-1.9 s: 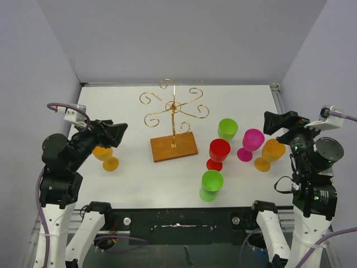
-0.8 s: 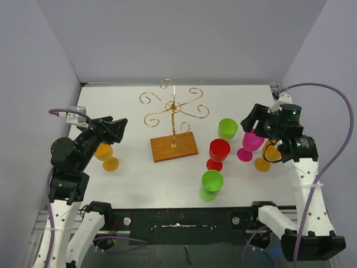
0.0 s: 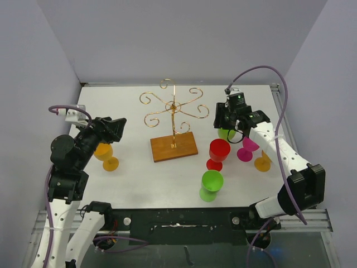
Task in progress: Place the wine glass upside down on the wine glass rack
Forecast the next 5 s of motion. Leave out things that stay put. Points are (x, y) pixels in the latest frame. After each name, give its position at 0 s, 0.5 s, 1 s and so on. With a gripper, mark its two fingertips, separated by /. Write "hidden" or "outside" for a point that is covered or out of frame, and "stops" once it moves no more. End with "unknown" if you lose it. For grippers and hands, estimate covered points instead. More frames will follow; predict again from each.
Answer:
green wine glass: (226, 132) (226, 132) (226, 127) (224, 104) (216, 68) (178, 75) (145, 81) (144, 81) (141, 81) (139, 84) (130, 93)
robot's left gripper: (112, 117)/(124, 117) (112, 117)/(124, 118) (110, 117)/(123, 118) (111, 109)/(123, 110) (128, 94)/(134, 95) (134, 79)/(134, 74) (130, 72)/(129, 69) (129, 70)/(127, 67) (130, 71)/(129, 69) (129, 69)/(129, 69) (122, 74)/(122, 74)
robot's right gripper: (216, 124)/(224, 124) (218, 124)/(221, 124) (219, 124)/(219, 124) (228, 95)/(228, 95) (216, 74)/(216, 74) (165, 88)/(165, 88) (145, 96)/(145, 96) (144, 97)/(145, 96) (140, 99)/(140, 99) (139, 103)/(143, 99) (157, 111)/(169, 102)

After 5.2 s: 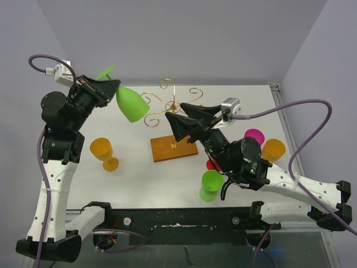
green wine glass: (126, 97) (116, 123) (131, 120) (139, 119) (143, 118) (147, 116) (151, 115) stops
robot's left gripper: (118, 80)/(118, 80) (114, 110)/(114, 110) (133, 111)/(133, 111) (142, 111)/(142, 111) (147, 111)/(147, 111) (150, 108)/(150, 108) (156, 108)/(156, 108) (154, 102)/(154, 102) (153, 100)/(153, 100) (153, 101)/(154, 101) (154, 103)/(154, 103)
robot's right gripper: (168, 111)/(180, 104) (175, 121)/(188, 116) (191, 119)/(203, 114) (196, 119)/(208, 113) (197, 119)/(208, 114) (196, 119)/(208, 114) (196, 119)/(208, 114) (195, 119)/(207, 114) (191, 120)/(203, 115) (177, 122)/(190, 117) (180, 127)/(188, 125)

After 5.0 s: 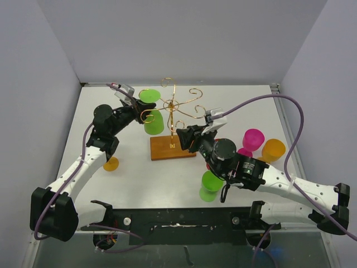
green wine glass: (153, 113) (151, 111) (150, 113) (151, 114) (151, 113) (153, 113) (156, 106) (154, 101) (152, 96) (148, 97) (154, 105)
robot's left gripper: (154, 103)/(154, 103) (152, 101)/(152, 101) (152, 103)/(152, 103) (152, 105)/(153, 105) (152, 104)/(152, 104) (149, 106)/(151, 108) (139, 107)/(145, 110) (130, 112)/(137, 114) (123, 109)/(131, 111) (109, 105)/(121, 106) (104, 109)/(122, 110)
robot's right gripper: (179, 128)/(187, 126) (182, 123)/(191, 122) (163, 96)/(175, 95) (155, 95)/(163, 95) (150, 96)/(156, 95) (150, 97)/(151, 97) (152, 94)/(152, 95) (154, 90)/(154, 90) (150, 84)/(150, 84) (143, 85)/(144, 85) (147, 91)/(148, 91)

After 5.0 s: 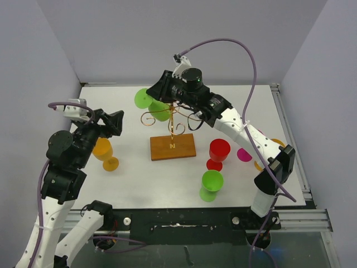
green wine glass: (154, 105) (145, 110) (149, 111) stops
red wine glass: (218, 154) (218, 154) (218, 154) (218, 154) (218, 154) (219, 154) (224, 141) (239, 105) (217, 85) (168, 92) (151, 94)
robot's left gripper: (103, 109)/(121, 110) (103, 109)/(121, 111) (109, 115)/(126, 119) (112, 125)/(128, 133) (111, 122)/(128, 130) (114, 117)/(130, 124) (118, 113)/(133, 122) (128, 94)/(137, 102) (136, 82)/(136, 81) (141, 97)/(141, 94) (129, 95)/(127, 92)
robot's right gripper: (148, 91)/(149, 91) (151, 95)/(158, 95) (185, 99)/(196, 97) (212, 139)/(223, 140) (209, 146)/(216, 147) (209, 148)/(214, 148) (217, 142)/(217, 142) (237, 103)/(237, 103) (230, 81)/(230, 81) (173, 99)/(173, 99) (158, 104)/(158, 104)

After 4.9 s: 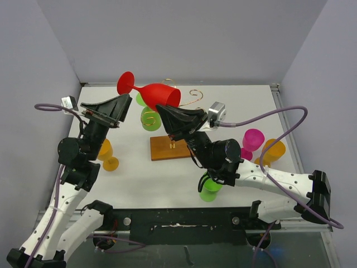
red wine glass: (152, 94) (148, 95) (147, 96) (146, 97) (142, 100) (138, 99) (135, 100) (126, 110) stops
robot's left gripper: (130, 96)/(127, 93) (135, 93)/(132, 89) (133, 90)/(132, 89) (132, 89)/(131, 88) (129, 89)/(128, 89) (123, 88)/(123, 88) (132, 93)/(133, 93) (128, 109)/(129, 109) (131, 111)/(132, 112) (129, 108)/(129, 109) (132, 110)/(132, 111)
robot's right gripper: (159, 103)/(159, 103) (154, 106)/(154, 106) (150, 110)/(150, 110) (150, 112)/(150, 111) (151, 122)/(157, 115) (168, 133)/(179, 119) (164, 109)/(176, 97) (136, 114)/(145, 107) (139, 103)/(145, 101) (143, 105)/(149, 101) (134, 110)/(136, 108)

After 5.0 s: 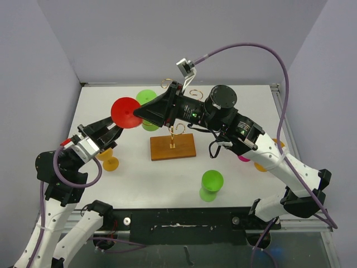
red wine glass: (127, 113) (134, 108) (184, 75) (202, 69) (194, 82) (184, 93) (188, 97) (193, 99) (200, 100) (205, 98) (204, 97)
robot's left gripper: (132, 110)/(132, 111) (115, 110)/(129, 124) (93, 120)/(110, 128) (85, 127)/(96, 124) (87, 128)/(98, 125) stops
robot's right gripper: (134, 110)/(136, 109) (135, 109)/(135, 109) (187, 67)/(187, 67) (203, 67)/(203, 67) (188, 81)/(188, 81) (183, 86)/(183, 86) (185, 91)/(185, 91) (192, 91)/(192, 91) (198, 91)/(198, 91) (203, 89)/(203, 89) (201, 88)/(201, 88)

